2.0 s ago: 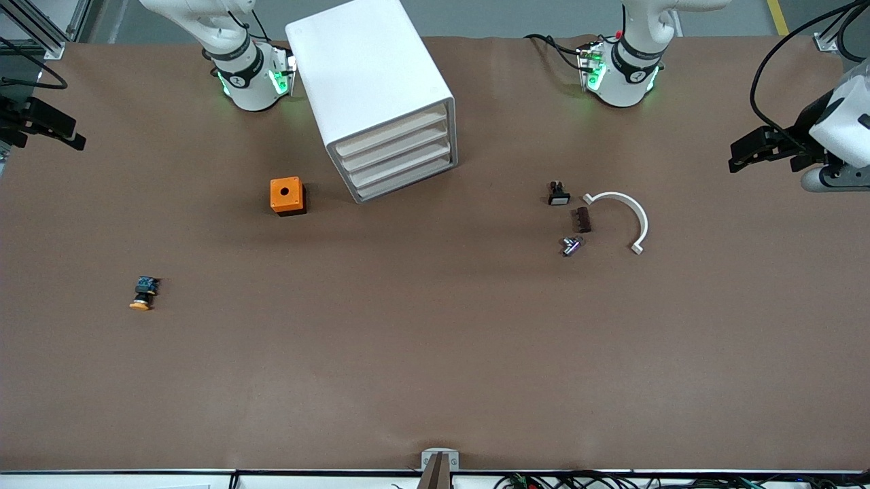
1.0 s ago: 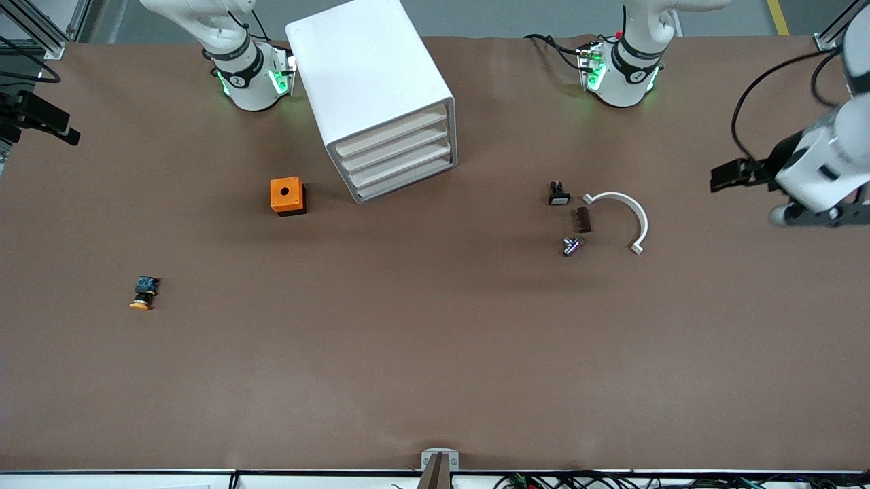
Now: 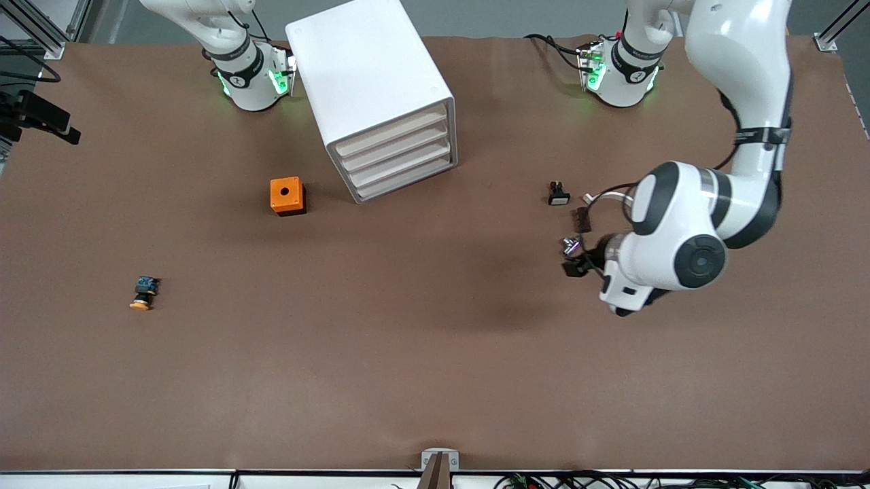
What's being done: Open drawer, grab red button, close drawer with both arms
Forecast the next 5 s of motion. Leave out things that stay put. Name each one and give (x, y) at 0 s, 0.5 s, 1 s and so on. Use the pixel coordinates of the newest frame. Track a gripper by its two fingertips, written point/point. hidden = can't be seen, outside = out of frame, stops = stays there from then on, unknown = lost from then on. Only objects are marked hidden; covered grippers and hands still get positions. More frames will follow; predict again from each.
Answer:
robot's left gripper: (570, 261)/(606, 242) (514, 249)/(534, 213) (478, 221)/(484, 184) (458, 194)/(457, 164) (446, 180)/(443, 157) (433, 160)/(431, 143) (431, 145)/(430, 129) (427, 133)/(426, 122) (425, 128)/(425, 126) (426, 130)/(426, 127) (428, 136)/(428, 134)
robot's right gripper: (23, 137)/(78, 139) (16, 137)/(72, 140) (46, 172)/(97, 175) (65, 197)/(113, 201) (60, 195)/(108, 200) (64, 194)/(110, 202) (80, 191)/(125, 205) (89, 190)/(134, 205) (90, 189)/(135, 204) (106, 188)/(150, 207) (166, 187)/(207, 212)

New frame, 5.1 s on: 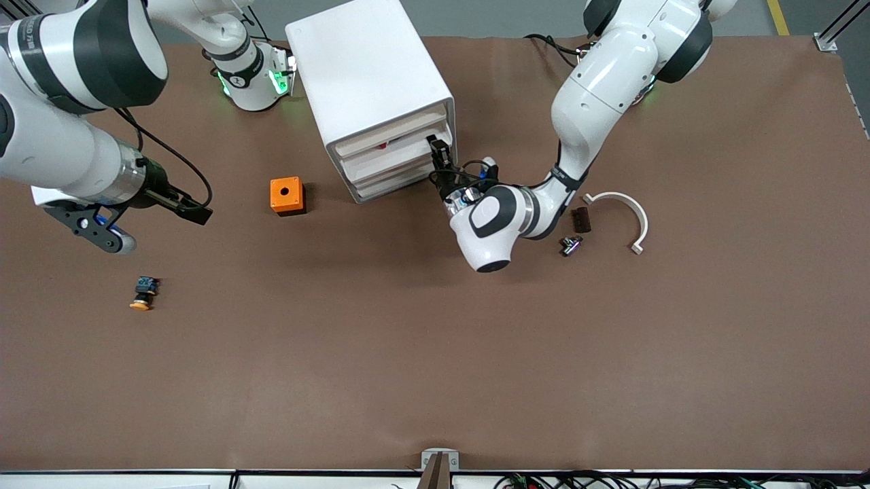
white drawer: (383, 115) (391, 135) (398, 149) (403, 157) stops
red push button: (390, 137) (395, 146) (403, 160) (408, 168) (409, 170) hidden hidden hidden (409, 173) (412, 177) (402, 187)
robot's left gripper: (429, 138)/(429, 136) (434, 152)/(434, 149) (441, 166)/(441, 162) (447, 176)/(447, 170) (449, 195)/(450, 171) (460, 218)/(477, 185) (478, 255)/(504, 226) (484, 289)/(516, 267) (475, 293)/(510, 273) stops
robot's right gripper: (167, 187)/(208, 213) (186, 187)/(224, 216) (208, 189)/(243, 221) (242, 189)/(275, 222) (317, 180)/(347, 212) (377, 175)/(405, 204) (387, 173)/(413, 200) (393, 165)/(420, 192) (397, 163)/(419, 187) (406, 168)/(416, 178) (400, 180)/(410, 190)

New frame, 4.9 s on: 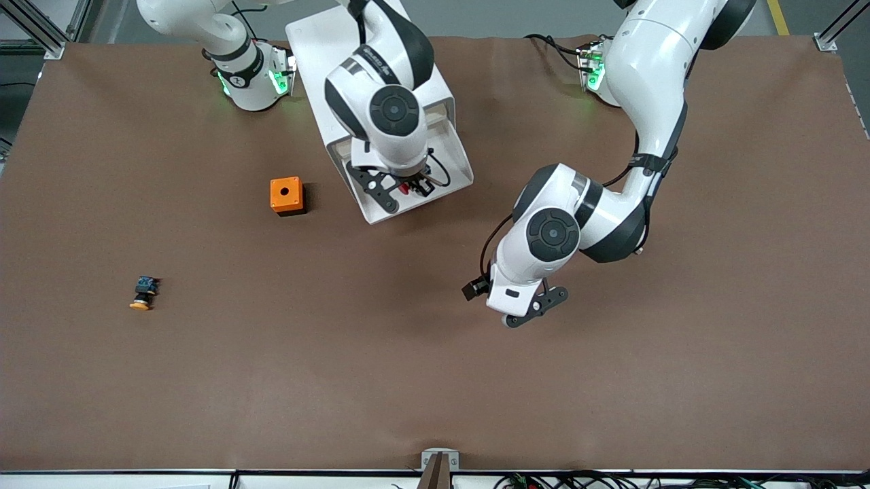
red push button: (411, 182) (352, 220) (251, 265) (200, 284) (183, 291) (177, 293) stops
robot's right gripper: (403, 176)/(413, 186) (341, 219)/(353, 227) (240, 270)/(254, 274) (189, 289)/(203, 291) (174, 297)/(187, 300) (165, 297)/(178, 299) (167, 296)/(180, 299) (165, 296)/(178, 298) (164, 297)/(177, 299) (165, 299)/(177, 302) (157, 300)/(181, 305)

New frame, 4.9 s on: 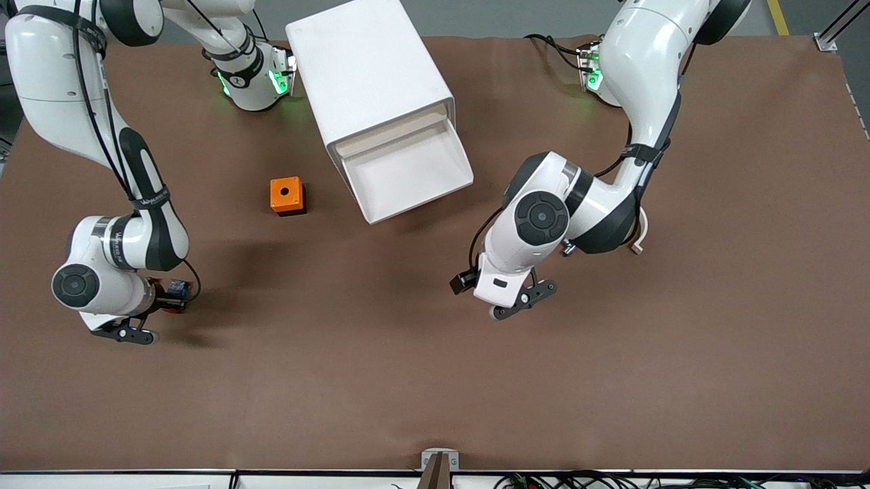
white drawer: (404, 159) (404, 159) (404, 159) (404, 159) (404, 159) (404, 159) (404, 159) (404, 159) (404, 159) (401, 154) (392, 135)
robot's left gripper: (462, 287)/(498, 269) (461, 287)/(497, 269) (457, 286)/(493, 269) (443, 281)/(481, 265) (440, 279)/(479, 264) (443, 280)/(482, 264) (437, 275)/(476, 258) (420, 266)/(456, 251) (395, 242)/(432, 231) (384, 220)/(421, 211) (375, 204)/(411, 195)
robot's right gripper: (162, 300)/(179, 303) (146, 301)/(183, 308) (130, 295)/(170, 301) (101, 267)/(145, 275) (64, 230)/(112, 238) (27, 209)/(77, 217) (18, 204)/(69, 212) outside/(34, 203) outside/(38, 183) outside/(46, 155) (31, 129)/(81, 134)

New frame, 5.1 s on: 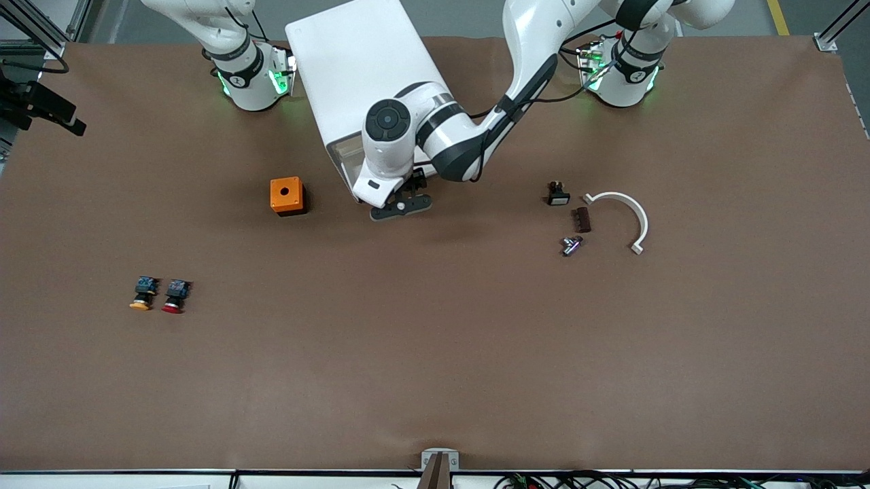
white drawer: (390, 132) (381, 107) (378, 100) stops
robot's left gripper: (374, 201)/(409, 192) (362, 182)/(397, 172) (354, 172)/(389, 161) (354, 174)/(388, 161) (360, 197)/(394, 181) (397, 240)/(432, 219) (526, 217)/(571, 203) (652, 194)/(702, 189) (708, 171)/(760, 171) (710, 190)/(761, 190) (727, 187)/(781, 187)
robot's right gripper: (32, 126)/(83, 131) (24, 125)/(76, 130) (21, 124)/(73, 129) (24, 121)/(76, 127) (21, 121)/(75, 127) (17, 121)/(72, 127) (13, 124)/(68, 129) stops

